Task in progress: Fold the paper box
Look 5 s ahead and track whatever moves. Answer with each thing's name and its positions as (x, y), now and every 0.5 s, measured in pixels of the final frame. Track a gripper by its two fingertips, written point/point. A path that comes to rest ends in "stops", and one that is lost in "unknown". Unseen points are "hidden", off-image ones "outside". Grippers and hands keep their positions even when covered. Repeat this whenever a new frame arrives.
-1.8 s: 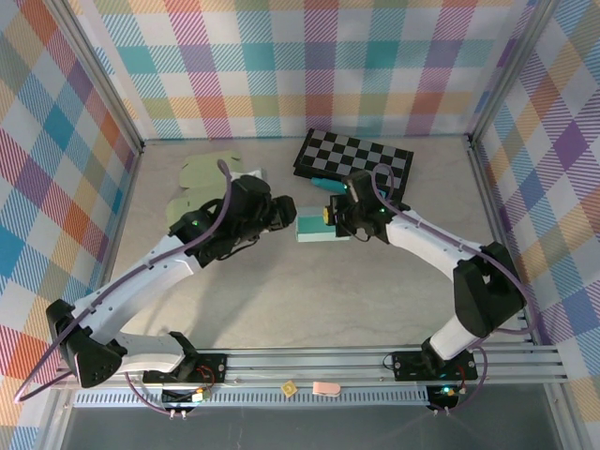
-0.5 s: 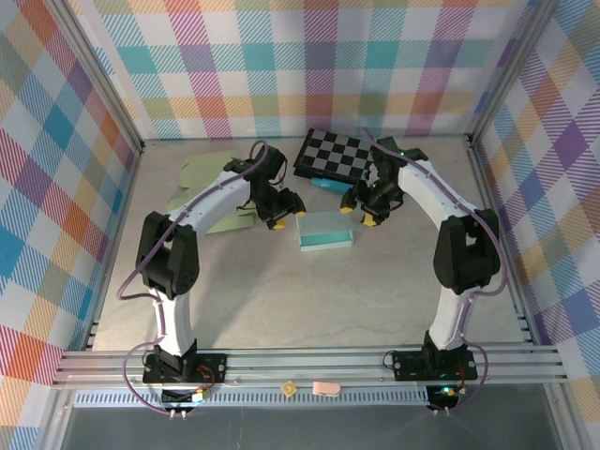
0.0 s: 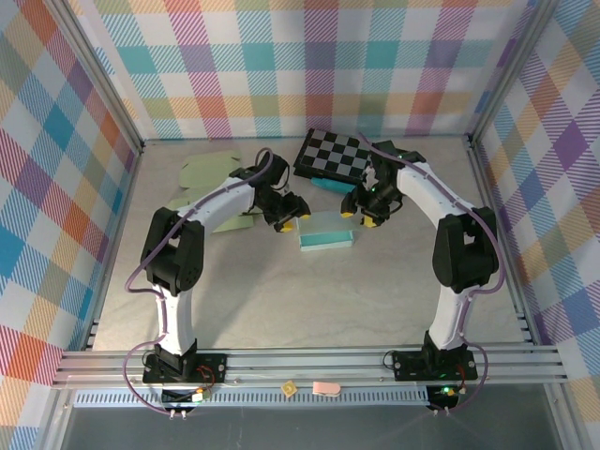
light blue paper box: (325, 232) (324, 233) (323, 234) (323, 234) (324, 234) (325, 234) (325, 234) (325, 232) (324, 231) (324, 231) (326, 244)
robot's left gripper: (293, 227)/(307, 218) (293, 238)/(305, 230) (294, 238)/(304, 232) (296, 237)/(303, 233) (296, 237)/(303, 233) (293, 237)/(300, 233) (295, 236)/(300, 233) (293, 237)/(294, 236) (292, 238)/(293, 237) (284, 220)/(293, 216) (305, 202)/(315, 210)
robot's right gripper: (344, 216)/(360, 223) (345, 224)/(360, 231) (346, 230)/(360, 235) (347, 235)/(360, 240) (348, 236)/(357, 239) (354, 228)/(366, 233) (344, 223)/(358, 232) (339, 223)/(352, 232) (332, 218)/(342, 229) (330, 216)/(336, 226) (335, 223)/(341, 235)

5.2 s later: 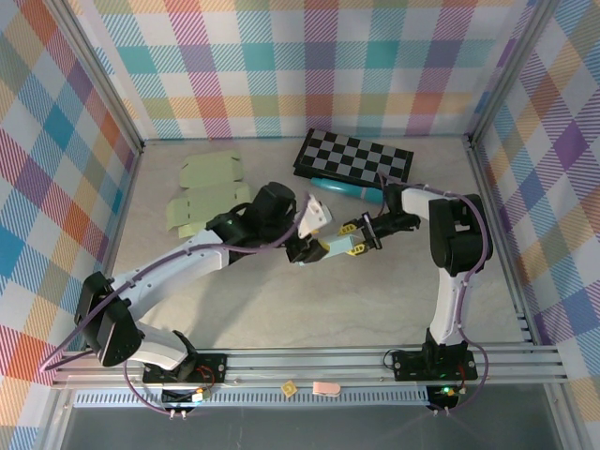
robot's left gripper: (319, 230)/(326, 247) (313, 245)/(316, 265) (315, 239)/(319, 258) (317, 240)/(320, 257) stops
robot's right gripper: (340, 237)/(345, 249) (343, 239)/(348, 251) (343, 238)/(348, 251) (345, 236)/(352, 254) (368, 209)/(378, 227) (367, 226)/(380, 229) (357, 230)/(370, 226) (357, 238)/(370, 232) (356, 232)/(366, 227) (357, 232)/(363, 229) (357, 232)/(358, 231)

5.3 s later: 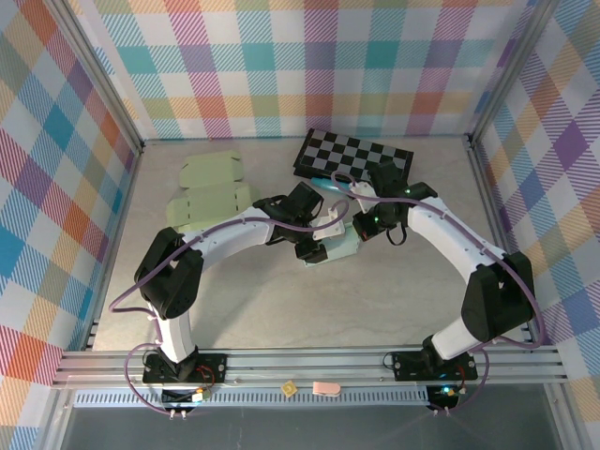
robot's left gripper: (319, 238)/(323, 254) (319, 237)/(323, 253) (319, 236)/(323, 252) (319, 236)/(324, 251) (316, 226)/(325, 241) (299, 224)/(312, 235) (286, 236)/(297, 242) (291, 240)/(300, 243) (296, 242)/(300, 243) (300, 243)/(300, 243) (301, 242)/(302, 242)

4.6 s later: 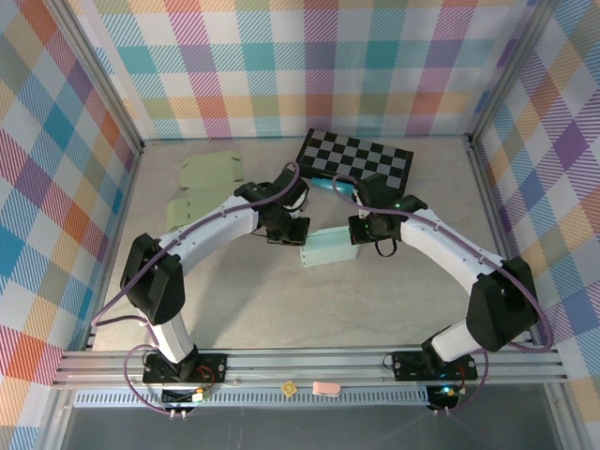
robot's left gripper: (300, 243)/(301, 243) (302, 242)/(302, 242) (303, 239)/(303, 239) (303, 241)/(303, 241) (302, 242)/(302, 242) (302, 243)/(303, 243) (303, 243)/(303, 243) (304, 244)/(304, 244) (303, 246)/(305, 246) (301, 242)/(311, 240) (296, 238)/(304, 227)
robot's right gripper: (358, 233)/(358, 233) (357, 233)/(358, 233) (359, 233)/(359, 233) (359, 235)/(359, 235) (357, 242)/(371, 241) (350, 232)/(371, 242) (350, 226)/(360, 254) (353, 226)/(358, 250) stops

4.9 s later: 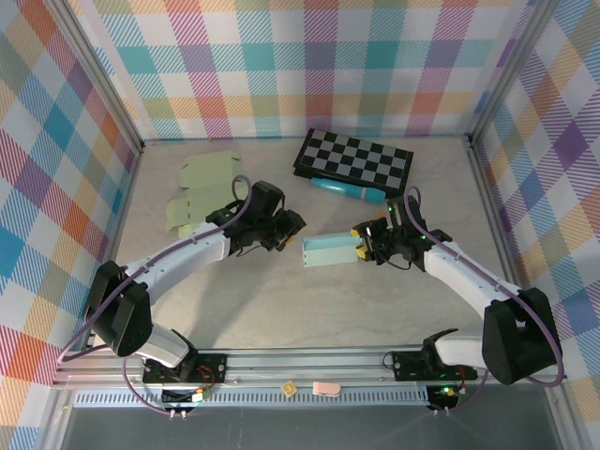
robot's left gripper: (294, 238)/(303, 228) (302, 239)/(309, 228) (298, 245)/(306, 235) (300, 245)/(306, 238) (299, 247)/(305, 239) (297, 248)/(304, 239) (301, 250)/(306, 243) stops

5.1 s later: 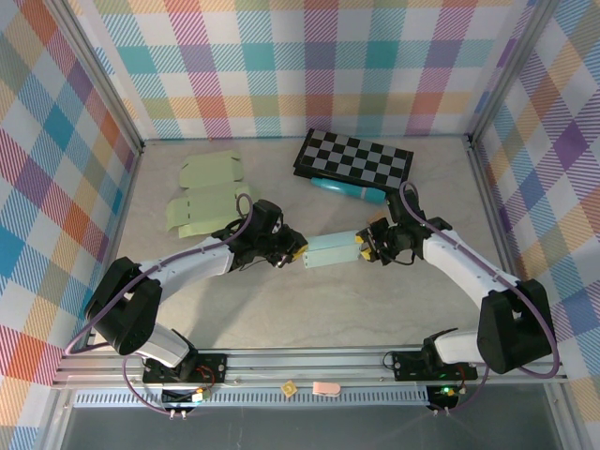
light blue paper box: (333, 248) (332, 248) (331, 247) (331, 247) (330, 247) (327, 245) (322, 207) (321, 203) (324, 213) (325, 216) (319, 212)
robot's left gripper: (303, 251)/(306, 247) (304, 250)/(306, 248) (307, 251)/(308, 249) (305, 252)/(309, 249) (304, 251)/(309, 246) (265, 224)/(272, 216) (243, 246)/(249, 237) (216, 243)/(230, 218) (211, 249)/(221, 224) (214, 244)/(224, 220) (205, 238)/(211, 215)
robot's right gripper: (359, 242)/(363, 251) (357, 242)/(361, 252) (351, 235)/(361, 258) (335, 229)/(346, 253) (330, 229)/(340, 250) (331, 234)/(337, 248) (332, 200)/(334, 213) (329, 196)/(330, 211) (331, 207)/(333, 229) (321, 208)/(324, 232) (310, 203)/(311, 225)

